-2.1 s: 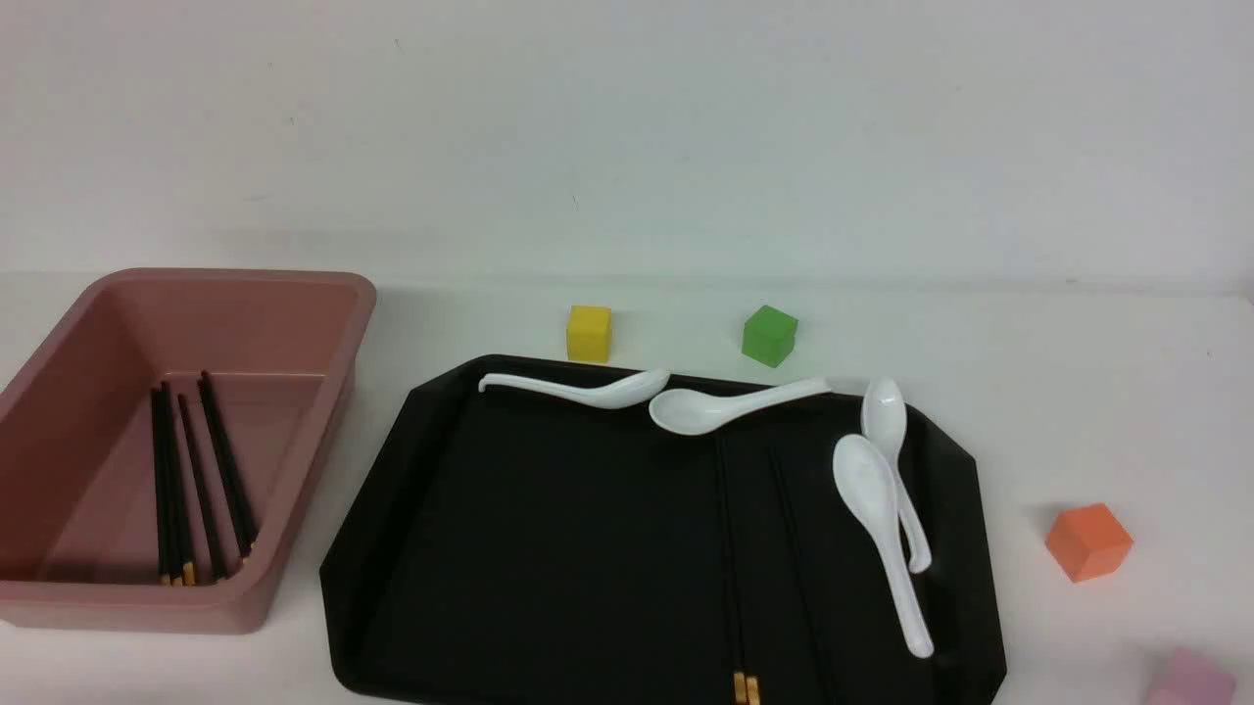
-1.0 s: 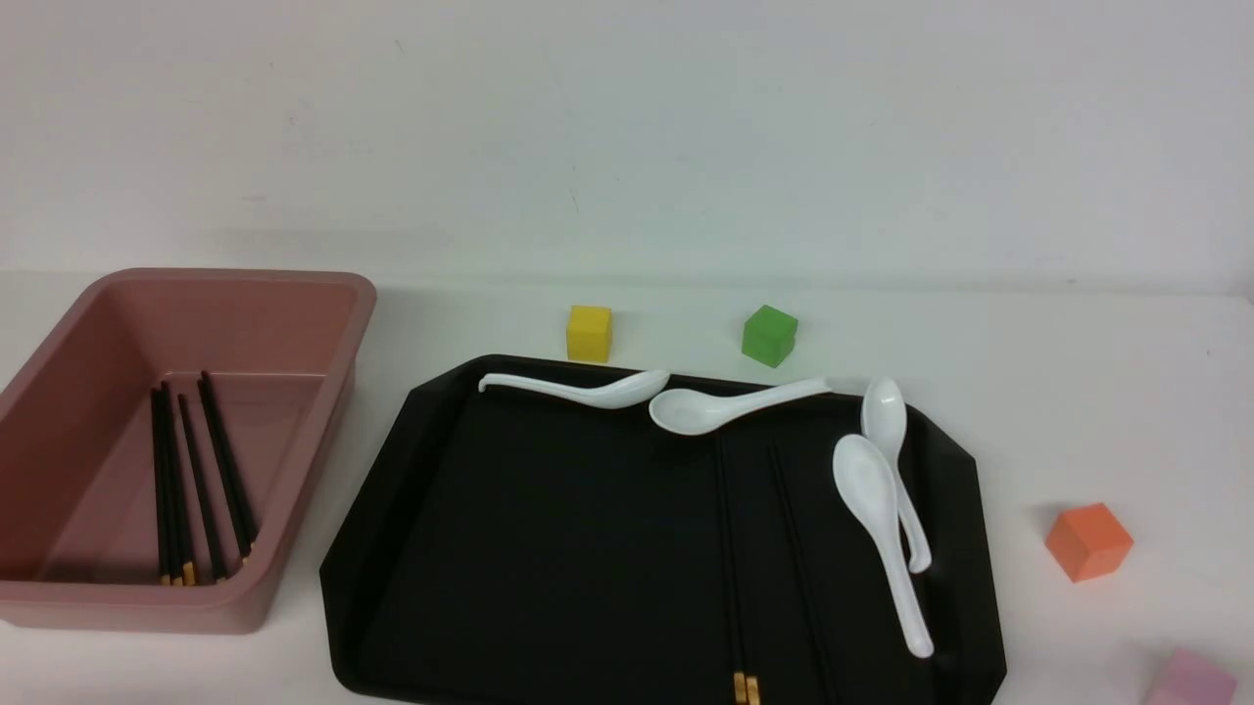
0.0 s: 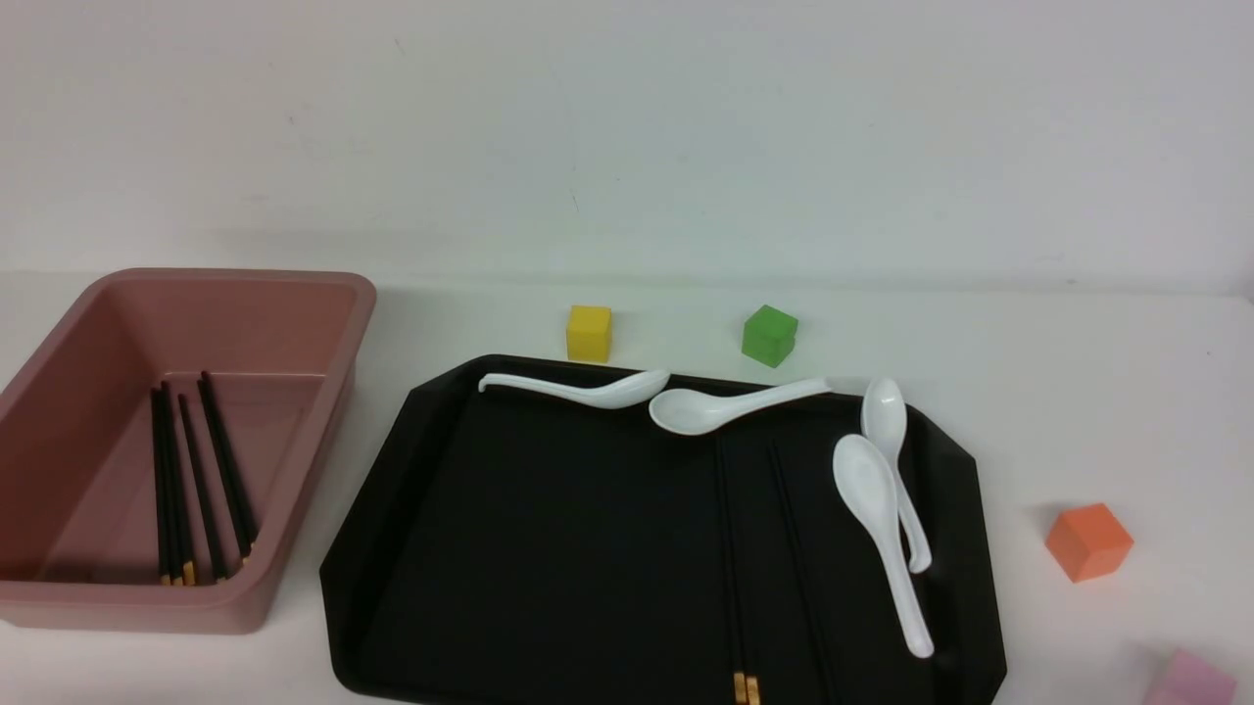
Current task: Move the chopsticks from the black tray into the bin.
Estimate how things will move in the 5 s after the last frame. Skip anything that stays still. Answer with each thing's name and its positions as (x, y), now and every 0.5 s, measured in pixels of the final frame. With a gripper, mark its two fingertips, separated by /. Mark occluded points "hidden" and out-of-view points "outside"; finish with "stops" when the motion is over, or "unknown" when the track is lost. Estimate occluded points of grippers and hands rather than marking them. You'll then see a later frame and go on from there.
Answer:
pair of black gold-tipped chopsticks: (733, 568) (733, 568) (733, 568) (733, 568) (733, 568) (733, 568) (744, 567) (727, 537) (440, 407) (142, 319) (165, 468)
robot's right gripper: outside outside (1180, 689)/(1182, 688) outside (746, 654)/(776, 650) (719, 636)/(772, 630) (743, 638)/(775, 633) (790, 625)/(814, 618) (423, 432)/(447, 431) (151, 392)/(175, 384) (162, 479)/(200, 457)

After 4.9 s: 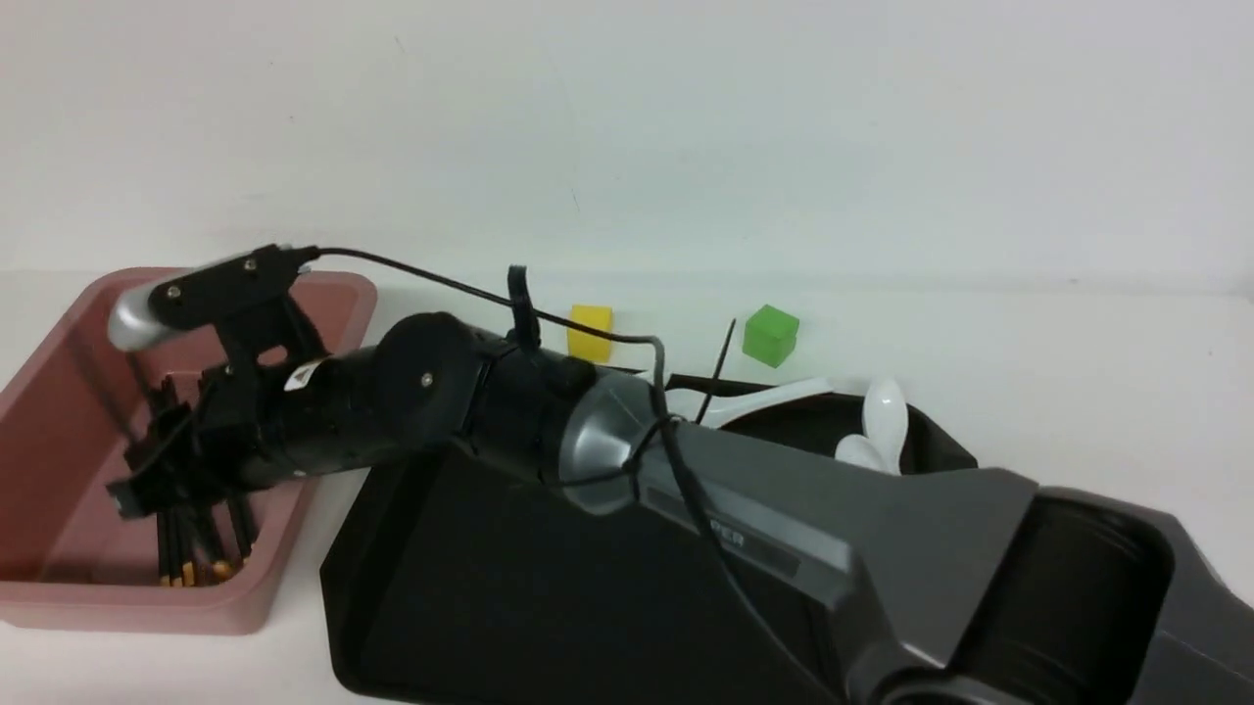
pair of black gold-tipped chopsticks: (159, 466) (192, 478) stops
robot's right gripper: (146, 461)/(186, 441) (346, 364)/(350, 361) outside outside (1148, 539)/(1151, 536) (1138, 610)/(1144, 604) (1245, 627)/(1252, 622) outside outside stops

